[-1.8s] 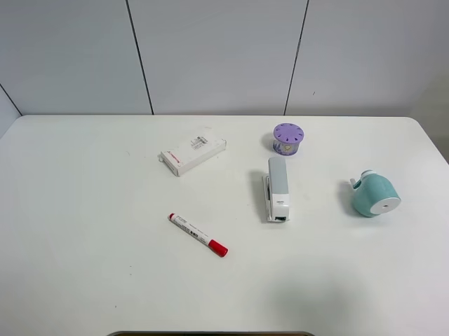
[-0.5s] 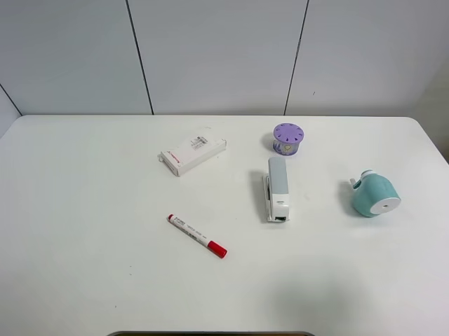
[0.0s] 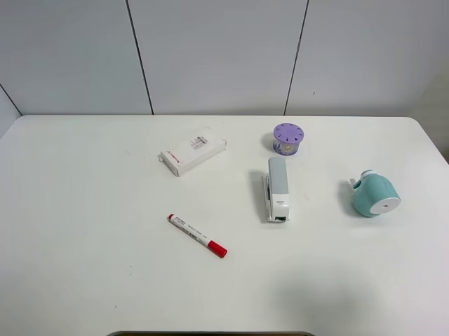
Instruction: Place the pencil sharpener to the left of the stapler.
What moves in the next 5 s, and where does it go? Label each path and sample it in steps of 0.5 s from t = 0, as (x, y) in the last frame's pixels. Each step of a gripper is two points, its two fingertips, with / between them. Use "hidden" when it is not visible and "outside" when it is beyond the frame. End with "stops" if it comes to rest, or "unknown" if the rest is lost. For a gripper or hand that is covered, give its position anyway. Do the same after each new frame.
black robot gripper: outside outside outside outside (424, 172)/(448, 169) (383, 175)/(443, 172) (364, 190)/(418, 187) (355, 199)/(405, 196) (349, 206)/(399, 201) (349, 207)/(397, 201) (353, 206)/(396, 199)

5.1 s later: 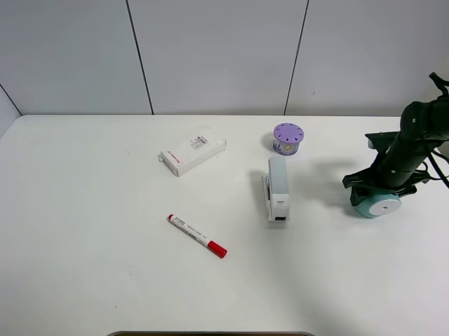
teal pencil sharpener: (376, 195) (376, 195) (386, 182) (401, 160) (364, 145) (319, 131) (285, 132) (260, 149) (236, 166) (228, 179) (226, 183)
black robot gripper: (354, 206)/(396, 199) (354, 206)/(396, 199) (362, 190)/(407, 184) (375, 166)/(424, 161) (338, 150)/(387, 146) (294, 136)/(343, 132) (261, 137)/(307, 134) (238, 155)/(281, 152) (216, 173)/(254, 171) (209, 187)/(245, 185) (206, 192)/(242, 190)

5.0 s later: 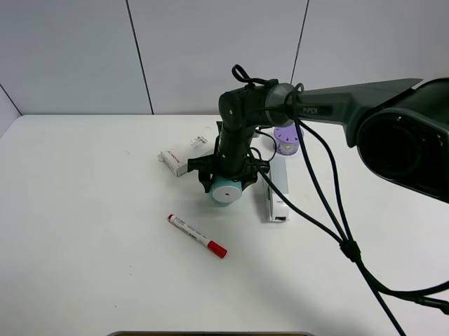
black robot gripper: (206, 192)/(242, 190) (206, 192)/(242, 190) (203, 192)/(243, 190) (199, 193)/(245, 191) (199, 184)/(247, 182) (203, 155)/(253, 154) (247, 118)/(302, 116) (326, 86)/(385, 84) (380, 69)/(448, 68) outside outside

